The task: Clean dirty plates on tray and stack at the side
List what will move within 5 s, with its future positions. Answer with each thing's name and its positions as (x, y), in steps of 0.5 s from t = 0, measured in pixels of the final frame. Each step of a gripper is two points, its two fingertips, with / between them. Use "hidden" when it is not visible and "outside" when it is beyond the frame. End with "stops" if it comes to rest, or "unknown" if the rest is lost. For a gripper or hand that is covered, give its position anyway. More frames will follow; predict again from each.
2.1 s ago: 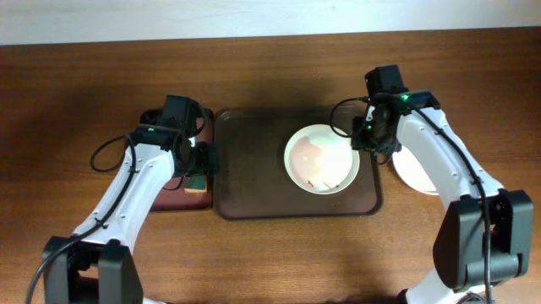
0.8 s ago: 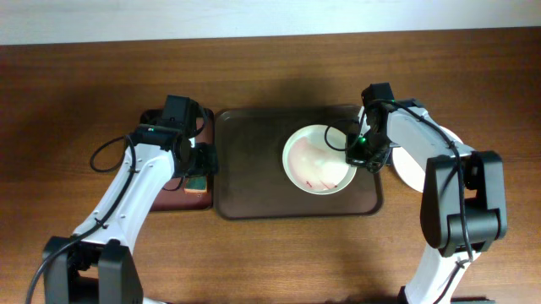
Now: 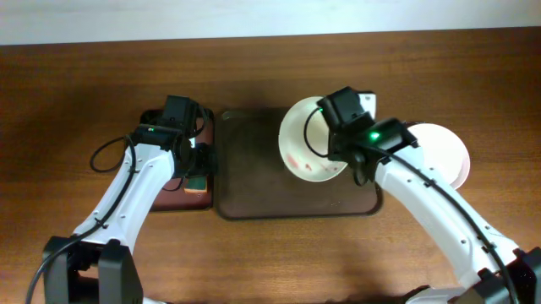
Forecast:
white plate with red stains: (314, 139) (293, 156) (281, 163) (285, 162) stops
green and orange sponge: (196, 175) (196, 175) (196, 175) (196, 175) (196, 175) (196, 175) (191, 160) (177, 111) (169, 100) (193, 134) (234, 161)
robot's left gripper: (175, 170)/(211, 165) (175, 171)/(211, 166) (175, 171)/(211, 166) (175, 171)/(211, 166) (179, 169)/(210, 165) (181, 169)/(208, 168) (192, 157)/(192, 157) (173, 108)/(173, 108) (168, 101)/(168, 101) (187, 151)/(187, 151) (262, 140)/(262, 140)
robot's right gripper: (355, 141)/(355, 141) (298, 173)/(316, 184) (316, 160)/(319, 159) (317, 171)/(330, 176) (322, 174)/(322, 174) stops

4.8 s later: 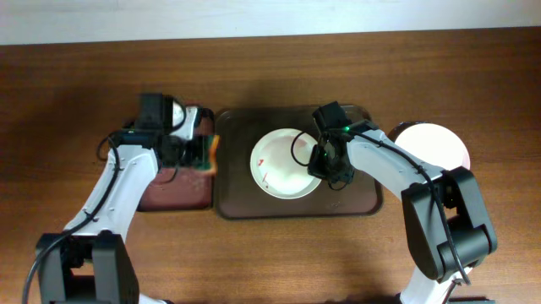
white plate with red stains: (286, 164) (287, 165) (285, 168) (289, 175) (330, 145) (349, 133) (406, 138) (429, 158) stops
green and orange sponge: (207, 155) (275, 171) (238, 160) (188, 155) (190, 167) stops
robot's left gripper: (205, 155)/(205, 155) (276, 169)/(276, 169) (244, 144)/(244, 144) (186, 151)/(186, 151) (190, 165)/(190, 165) (179, 168)/(206, 171) (179, 167)/(206, 169) (161, 158)/(201, 153) (141, 207)/(186, 197) (134, 213)/(181, 203) (134, 213)/(181, 204)
robot's right gripper: (322, 175)/(322, 175) (321, 176)/(321, 176) (320, 179)/(320, 179) (327, 175)/(327, 175) (361, 138)/(361, 138) (363, 131)/(363, 131) (456, 158)/(456, 158) (396, 148)/(427, 166) (380, 189)/(425, 188) (391, 187)/(440, 184) (381, 179)/(427, 173)

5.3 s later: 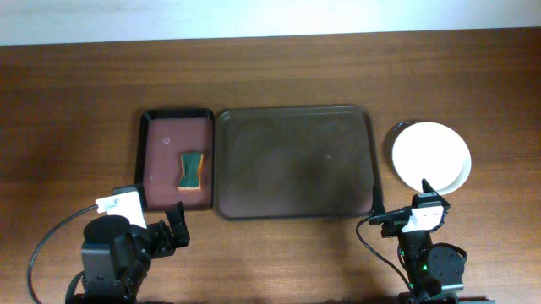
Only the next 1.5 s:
robot's left gripper: (134, 213)/(181, 204) (134, 207)/(178, 199) (142, 192)/(188, 194) (142, 192)/(188, 194)

